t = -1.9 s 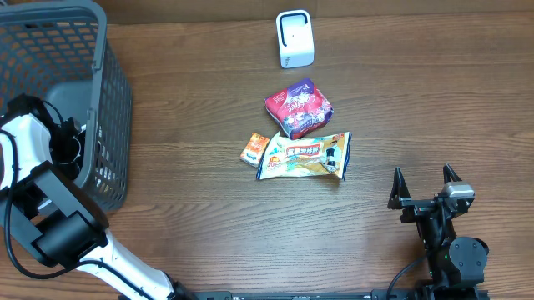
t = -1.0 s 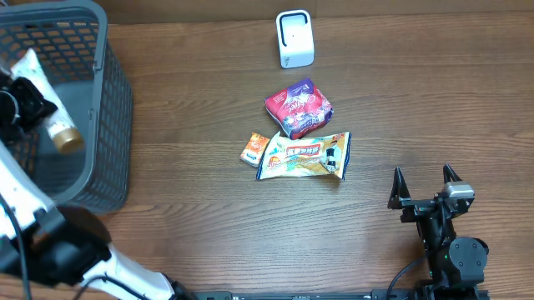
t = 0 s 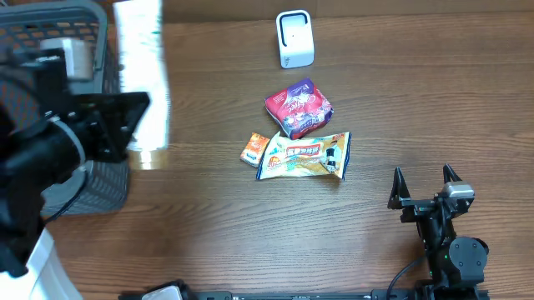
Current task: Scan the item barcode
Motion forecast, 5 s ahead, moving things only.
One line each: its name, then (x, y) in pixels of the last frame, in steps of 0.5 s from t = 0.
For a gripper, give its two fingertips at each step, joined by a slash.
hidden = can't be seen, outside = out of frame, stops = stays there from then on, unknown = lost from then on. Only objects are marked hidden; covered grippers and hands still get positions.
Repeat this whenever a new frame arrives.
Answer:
white tube with gold cap: (143, 81) (222, 110) (239, 152) (243, 161) (243, 161) (222, 155) (229, 152) (238, 154) (244, 148) (247, 144) (247, 144)
small orange packet: (255, 149) (255, 149) (255, 149) (255, 149) hidden (256, 148) (256, 148) (258, 148) (264, 142) (268, 138) (268, 138)
robot's left gripper: (145, 98)/(146, 98) (214, 103)/(214, 103) (243, 111)/(244, 111) (232, 135)/(241, 135) (257, 167)/(257, 167) (241, 137)/(241, 137) (226, 118)/(236, 118) (213, 156)/(231, 155) (236, 165)/(248, 163) (240, 145)/(252, 143) (226, 91)/(254, 87)

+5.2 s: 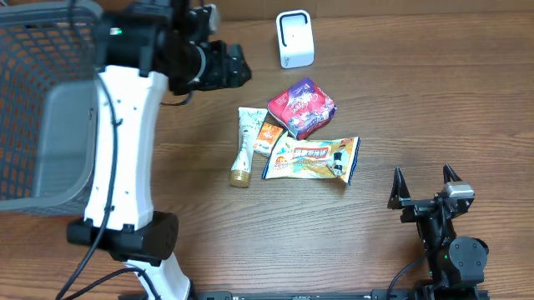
robot's left gripper: (205, 84)/(243, 76) (160, 82)/(209, 71) (132, 117)/(185, 104) (78, 155)/(134, 130) (42, 170)/(89, 130) (46, 167)/(92, 127) stops

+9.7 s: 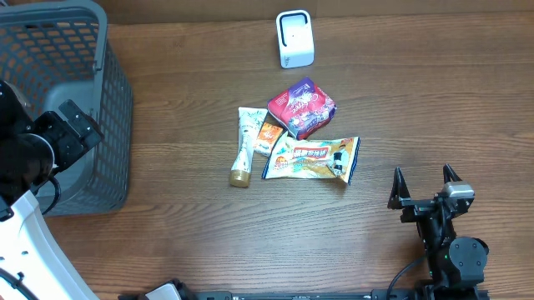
robot's left gripper: (46, 167)/(92, 127) (46, 167)/(92, 127) (46, 167)/(92, 127) (46, 166)/(92, 127) (65, 157)/(108, 120) (155, 124)/(195, 115) (191, 135)/(238, 131) (212, 134)/(258, 131) (216, 133)/(262, 129) stops
robot's right gripper: (398, 169)/(444, 167) (398, 169)/(444, 167) (379, 177)/(407, 170) (371, 187)/(393, 170) (370, 190)/(399, 171) (364, 159)/(395, 142) (366, 139)/(397, 144) (371, 117)/(404, 126) (372, 117)/(407, 126) (374, 116)/(409, 126) (377, 115)/(413, 125)

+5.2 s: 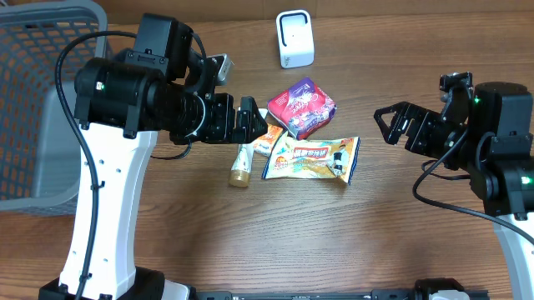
robot's left gripper: (216, 133)/(262, 129) (216, 133)/(262, 129) (216, 133)/(262, 129) (216, 133)/(262, 129) (216, 133)/(262, 129) (216, 133)/(262, 129) (209, 123)/(256, 120) (210, 117)/(256, 114) (213, 124)/(259, 119) (213, 125)/(258, 120) (209, 124)/(255, 120)
robot's right gripper: (377, 115)/(413, 125) (377, 114)/(413, 125) (377, 114)/(413, 124) (377, 114)/(413, 125) (371, 114)/(406, 127) (344, 108)/(374, 120) (327, 90)/(359, 95) (317, 90)/(348, 96) (322, 82)/(354, 85) (307, 97)/(332, 98) (308, 126)/(326, 129)

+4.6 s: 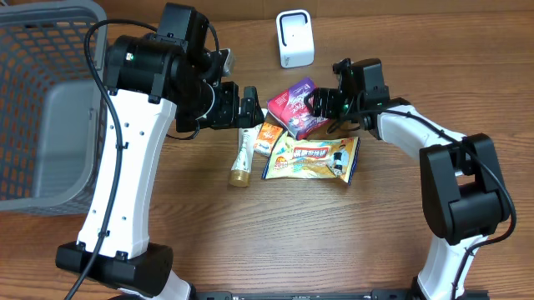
small orange packet: (268, 138) (266, 141) (264, 142) (264, 142) (264, 142) (265, 143) (265, 143) (265, 143) (264, 146) (258, 155) (258, 157)
pink and purple pack: (302, 108) (303, 115) (303, 120) (304, 122) (305, 124) (328, 126) (348, 136) (356, 125) (331, 130) (296, 158) (306, 153)
yellow wipes pack with blue edges: (312, 158) (310, 161) (310, 164) (310, 167) (310, 170) (310, 172) (310, 172) (310, 172) (306, 180) (289, 208) (288, 210)
robot's left gripper: (213, 124)/(258, 119) (208, 124)/(254, 120) (208, 124)/(254, 120) (208, 123)/(254, 119) (209, 125)/(255, 121) (219, 131)/(262, 125) (226, 128)/(263, 122) (228, 130)/(261, 124) stops
robot's right gripper: (306, 102)/(328, 103) (309, 123)/(329, 125) (315, 98)/(343, 99) (306, 115)/(327, 116) (322, 125)/(323, 125) (360, 113)/(361, 113) (365, 136)/(366, 136) (378, 120)/(378, 120) (344, 133)/(344, 133) (313, 162)/(313, 162) (333, 128)/(372, 126)

